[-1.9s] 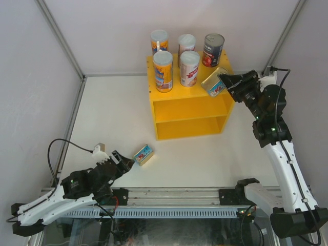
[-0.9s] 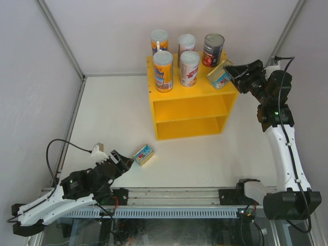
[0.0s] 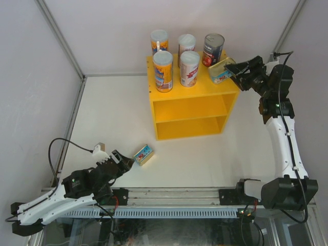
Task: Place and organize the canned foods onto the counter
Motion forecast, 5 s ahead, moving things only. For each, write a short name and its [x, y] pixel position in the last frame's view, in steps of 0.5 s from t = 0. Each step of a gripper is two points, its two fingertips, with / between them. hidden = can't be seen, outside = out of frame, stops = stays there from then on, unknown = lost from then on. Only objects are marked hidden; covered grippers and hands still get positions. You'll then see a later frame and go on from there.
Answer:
robot's right gripper: [227, 66]/[230, 74] [228, 66]/[232, 74] [229, 68]/[235, 76] [229, 70]/[238, 79] [232, 71]/[241, 80] [230, 73]/[240, 79] [233, 79]/[238, 81] [226, 81]/[231, 82] [221, 78]/[225, 79] [231, 77]/[237, 78] [240, 70]/[246, 74]

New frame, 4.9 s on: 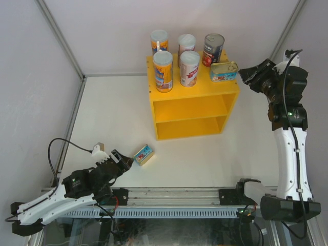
robot's left gripper: [122, 165]/[132, 159] [122, 166]/[132, 159] [122, 166]/[132, 159] [122, 166]/[132, 159] [122, 165]/[132, 159] [125, 164]/[136, 157] [131, 162]/[143, 154] [128, 166]/[140, 156] [123, 156]/[140, 150] [128, 151]/[145, 149] [132, 151]/[149, 152]
robot's right gripper: [241, 71]/[246, 74] [239, 65]/[243, 70] [235, 65]/[239, 70] [231, 65]/[235, 70] [228, 65]/[232, 70] [235, 64]/[242, 71] [250, 76]/[259, 85] [252, 91]/[263, 100] [252, 89]/[263, 99] stops

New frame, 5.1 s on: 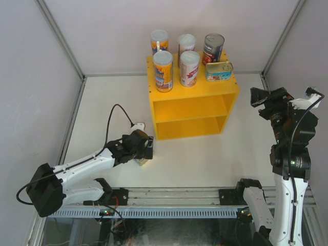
blue rectangular tin with gold lid: [143, 155] [143, 155] [144, 154] [146, 153] [151, 150] [161, 150] [161, 151] [160, 151] [162, 151] [164, 151] [165, 150]
robot's left gripper: [133, 151]/[150, 153] [134, 156]/[150, 157] [140, 157]/[149, 158] [140, 158]/[150, 159] [144, 156]/[154, 160] [153, 151]/[163, 158] [155, 150]/[164, 158] [153, 148]/[161, 157] [154, 147]/[162, 155] [158, 147]/[165, 155] [158, 146]/[165, 153]
robot's right gripper: [253, 88]/[264, 97] [252, 89]/[263, 98] [250, 93]/[262, 102] [245, 100]/[257, 107] [218, 120]/[229, 125] [193, 142]/[203, 147] [176, 142]/[186, 150] [167, 138]/[177, 149] [161, 140]/[171, 151] [163, 140]/[170, 151] [167, 143]/[172, 149]

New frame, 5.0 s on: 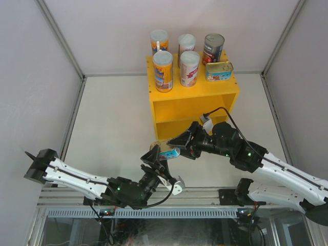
blue rectangular tin with gold lid: [166, 150] [170, 149] [173, 147] [174, 141] [175, 134] [182, 122] [202, 106] [211, 95] [217, 91] [219, 89] [220, 86]
robot's left gripper: [159, 146]/[165, 153] [163, 145]/[169, 152] [165, 143]/[172, 151] [157, 140]/[167, 149] [152, 140]/[162, 149] [143, 138]/[155, 147] [136, 136]/[150, 145] [132, 135]/[147, 143] stops
robot's right gripper: [168, 143]/[173, 150] [173, 143]/[178, 149] [177, 141]/[181, 147] [178, 135]/[182, 141] [180, 129]/[183, 135] [188, 117]/[190, 124] [210, 99]/[210, 107] [219, 90]/[218, 99] [224, 87]/[223, 95] [225, 84]/[224, 93] [227, 81]/[226, 90]

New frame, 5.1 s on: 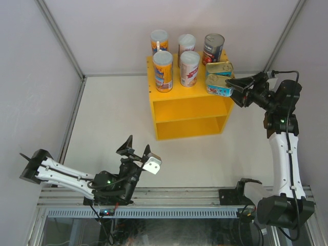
blue rectangular tin with gold lid: [220, 86] [221, 85] [222, 84] [223, 84] [225, 84] [226, 84] [226, 84] [226, 84] [225, 84] [224, 83] [223, 83]
robot's right gripper: [227, 81]/[226, 89] [228, 80]/[227, 89] [229, 80]/[228, 88] [229, 80]/[229, 91] [229, 82]/[230, 93] [232, 85]/[233, 96] [234, 83]/[236, 94] [236, 83]/[238, 94] [238, 83]/[239, 89] [238, 80]/[239, 86] [234, 77]/[235, 83]

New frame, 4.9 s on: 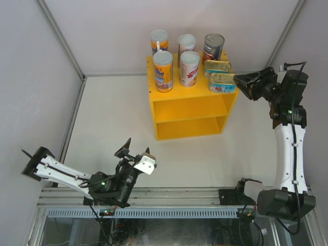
blue rectangular tin with gold lid: [223, 83] [222, 83] [222, 83] [222, 82] [222, 81] [222, 79] [222, 78] [222, 78] [221, 78] [218, 78] [218, 78]
robot's left gripper: [131, 138]/[148, 147] [130, 138]/[146, 146] [130, 138]/[147, 147] [130, 139]/[147, 147] [130, 139]/[147, 147] [130, 139]/[147, 147] [130, 139]/[147, 147] [130, 139]/[147, 147] [127, 138]/[144, 145] [126, 136]/[143, 144] [116, 127]/[134, 130]
robot's right gripper: [235, 77]/[236, 83] [237, 73]/[239, 80] [228, 80]/[231, 85] [227, 86]/[230, 89] [225, 84]/[228, 88] [226, 83]/[228, 86] [228, 82]/[231, 85] [241, 79]/[244, 83] [237, 74]/[239, 78] [233, 74]/[235, 78] [248, 77]/[253, 83]

